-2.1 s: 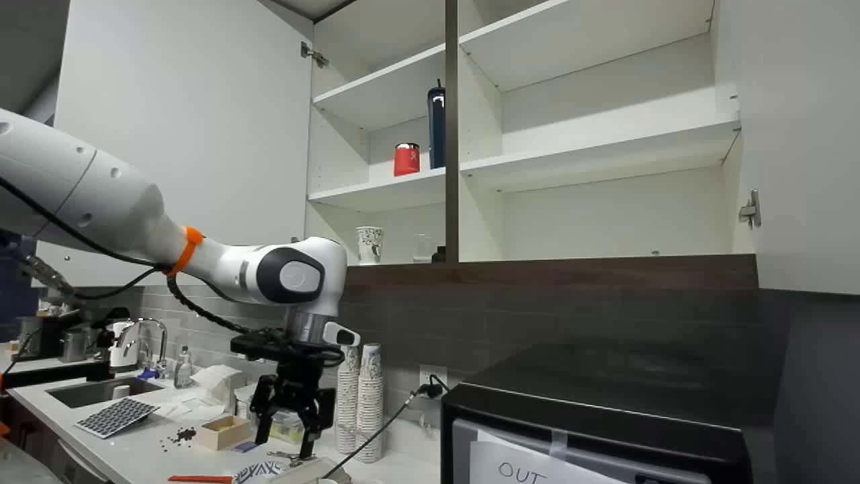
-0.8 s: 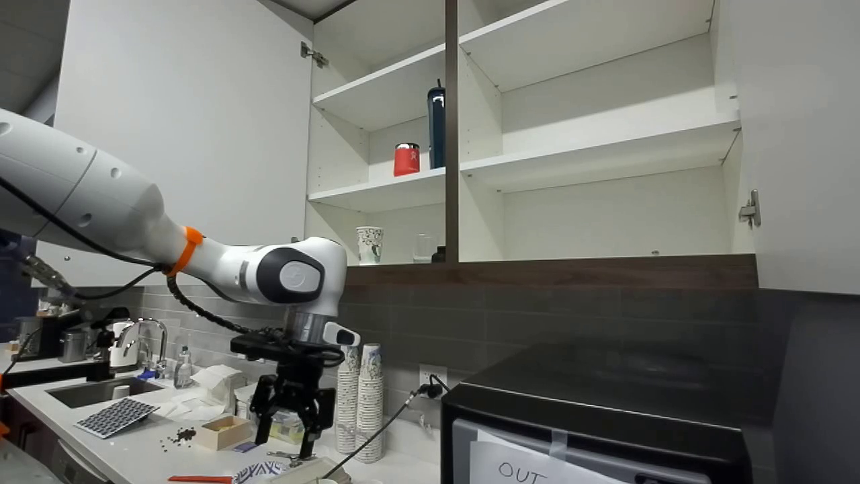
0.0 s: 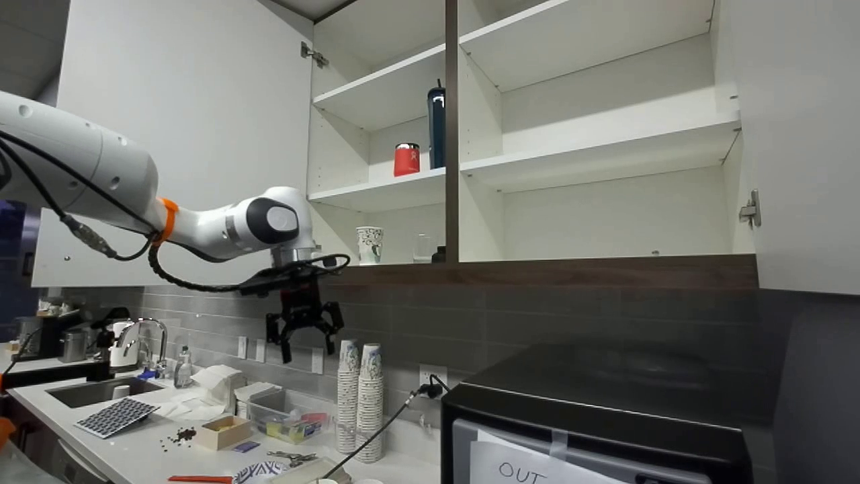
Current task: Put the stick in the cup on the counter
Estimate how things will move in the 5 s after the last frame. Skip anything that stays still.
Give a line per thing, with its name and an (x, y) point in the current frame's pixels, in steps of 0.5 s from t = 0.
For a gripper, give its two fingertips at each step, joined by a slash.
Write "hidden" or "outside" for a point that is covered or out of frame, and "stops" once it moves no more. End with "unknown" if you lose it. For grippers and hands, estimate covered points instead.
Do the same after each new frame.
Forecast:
gripper: (332, 354)/(291, 363) (333, 351)/(293, 360) (341, 289)/(306, 299) (337, 238)/(305, 246) (339, 238)/(307, 246) (346, 223)/(317, 228) (353, 205)/(327, 207) (358, 204)/(336, 205) (354, 205)/(346, 205) (358, 201)/(352, 202) (368, 198)/(349, 200)

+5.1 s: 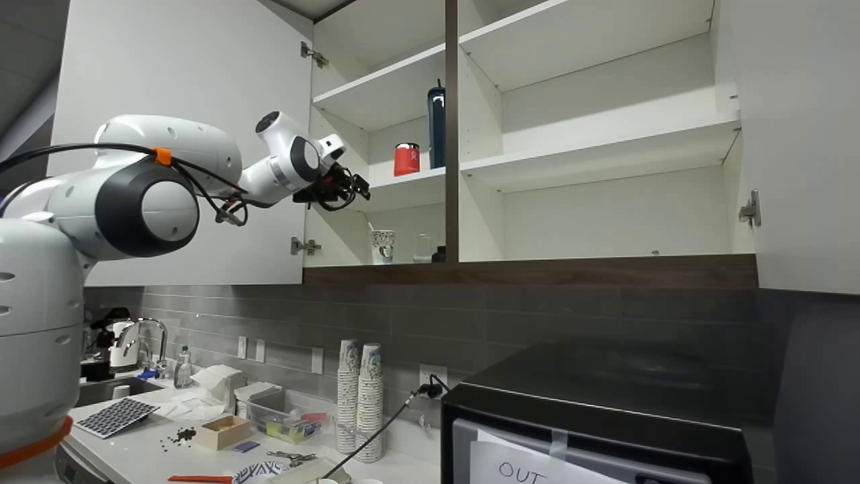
gripper: (369, 198)/(348, 199) (371, 206)/(349, 207) (374, 216)/(354, 215) (361, 216)/(340, 213) (364, 217)/(343, 214) (380, 224)/(363, 220) (387, 227)/(373, 220) (391, 235)/(380, 229) (391, 233)/(388, 231) stops

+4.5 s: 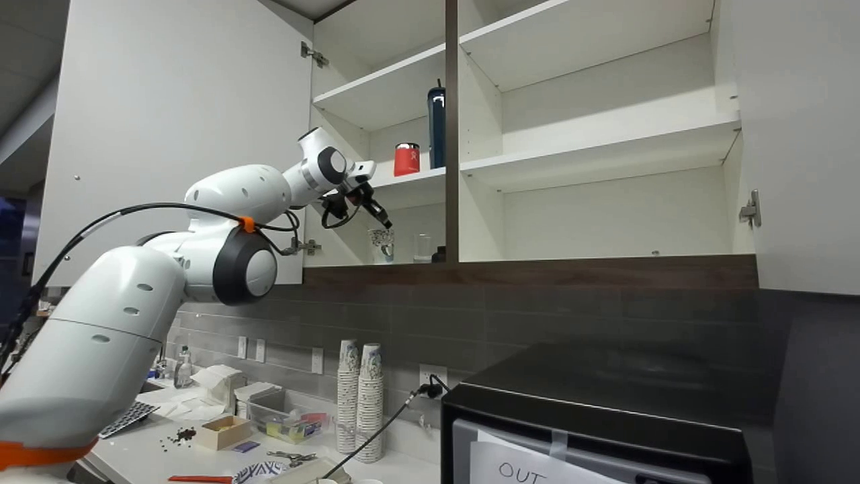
gripper: (390, 227)/(390, 227) (391, 227)/(391, 227) (392, 223)/(392, 222) (393, 225)/(390, 223) (395, 219)/(383, 213) (391, 211)/(373, 205) (383, 205)/(362, 197) (375, 205)/(351, 196) (370, 204)/(344, 199) stops

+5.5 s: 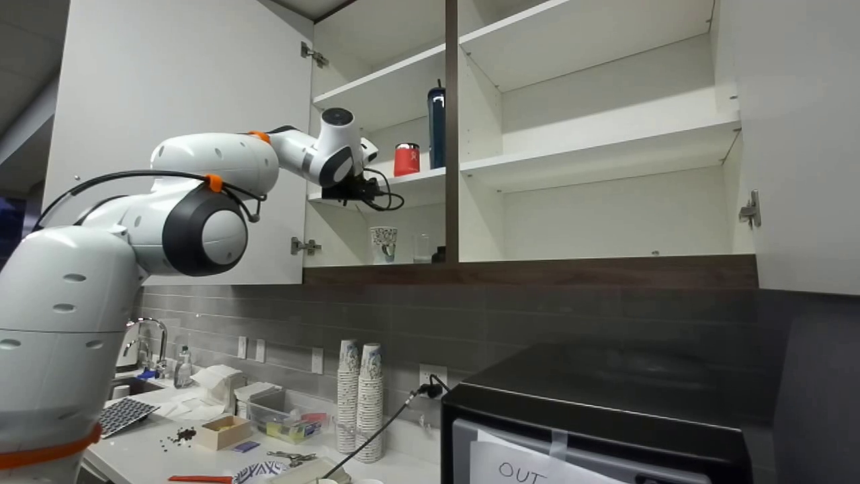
gripper: (370, 202)/(342, 202) (367, 203)/(339, 205) (364, 205)/(343, 207) (362, 213)/(342, 215) (359, 213)/(356, 213) (364, 212)/(355, 213) (371, 213)/(349, 216) (367, 216)/(361, 217) stops

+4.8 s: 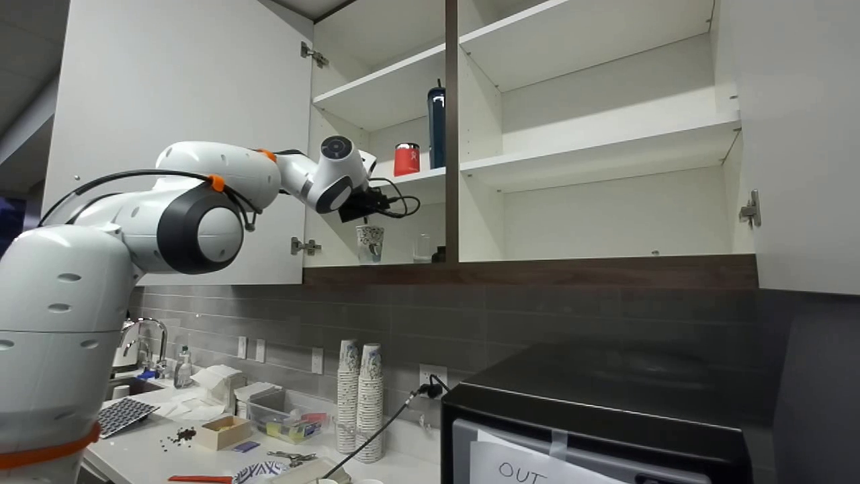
thin wooden stick: (364, 233) (366, 234) (367, 235) (366, 230) (361, 220) (360, 218) (360, 218) (359, 216) (357, 215) (355, 213) (352, 210)
gripper: (366, 210)/(364, 210) (362, 212)/(360, 212) (361, 214)/(359, 214) (358, 214)/(357, 215) (349, 197)/(348, 199) (350, 199)/(348, 200) (349, 199)/(348, 200) (348, 199)/(346, 200) (347, 198)/(345, 199) (342, 195)/(341, 196) (336, 194)/(334, 195)

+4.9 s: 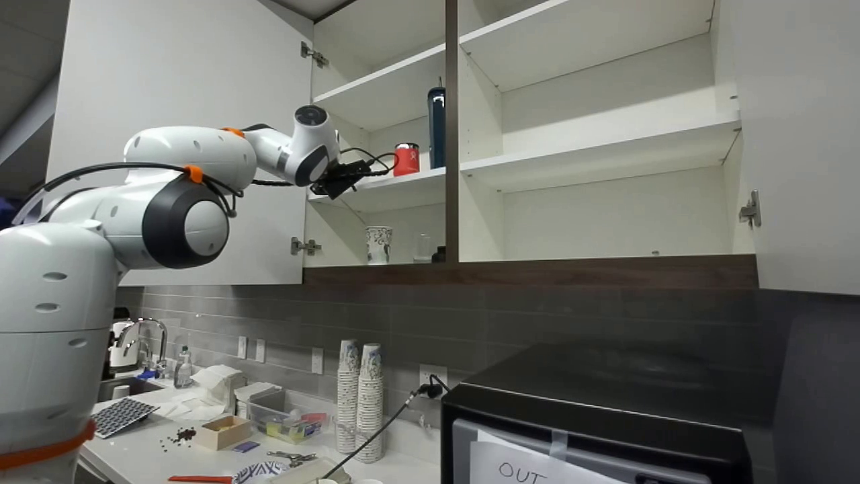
thin wooden stick: (352, 211) (350, 203) (347, 196) (343, 192) (342, 185) (336, 196) (317, 236) (308, 262) (308, 274) (309, 287) (307, 296)
gripper: (336, 195)/(334, 196) (334, 190)/(333, 191) (328, 183)/(327, 184) (324, 175)/(323, 176) (334, 172)/(332, 173) (339, 182)/(337, 182) (326, 222)/(324, 222) (321, 243)/(319, 243) (321, 244)/(319, 244) (315, 265)/(313, 265) (307, 281)/(304, 281)

